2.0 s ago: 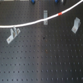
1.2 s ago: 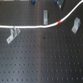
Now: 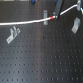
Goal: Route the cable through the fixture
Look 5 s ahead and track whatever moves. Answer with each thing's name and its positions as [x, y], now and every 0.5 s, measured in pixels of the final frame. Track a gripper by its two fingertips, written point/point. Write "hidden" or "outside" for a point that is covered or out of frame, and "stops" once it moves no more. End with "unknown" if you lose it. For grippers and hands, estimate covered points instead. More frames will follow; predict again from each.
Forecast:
white cable with red band: [45, 20] [50, 18] [50, 19] [49, 19] [48, 19] [48, 19] [47, 20] [46, 20] [47, 20] [47, 20] [46, 21]
robot gripper: [79, 10]/[80, 9] [75, 12]/[76, 11] [72, 12]/[74, 11] [71, 11]/[72, 11] [70, 11]/[71, 11] [67, 12]/[68, 11] [62, 12]/[64, 11] [62, 12]/[63, 11] [64, 13]/[66, 13] [64, 14]/[66, 13] [61, 15]/[63, 14]

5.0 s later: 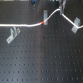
white cable with red band: [46, 21] [47, 18] [47, 15] [48, 11] [48, 13] [45, 17] [43, 20] [43, 22] [43, 22] [43, 21] [43, 20]
robot gripper: [61, 15]/[63, 14] [64, 11]/[66, 10] [67, 7]/[69, 7] [70, 3]/[72, 3] [75, 4]/[77, 4] [79, 6]/[82, 6] outside outside outside outside outside

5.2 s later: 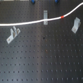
white cable with red band: [43, 20] [44, 19] [49, 18] [51, 18] [51, 18] [51, 17] [51, 17] [51, 18] [49, 18] stops
robot gripper: outside [81, 9]/[82, 9] [78, 9]/[80, 9] [75, 9]/[77, 9] [74, 9]/[76, 9] [74, 8]/[76, 8] [74, 6]/[75, 6] [72, 6]/[74, 6] [68, 7]/[69, 7] [63, 8]/[65, 8] [64, 9]/[66, 9]

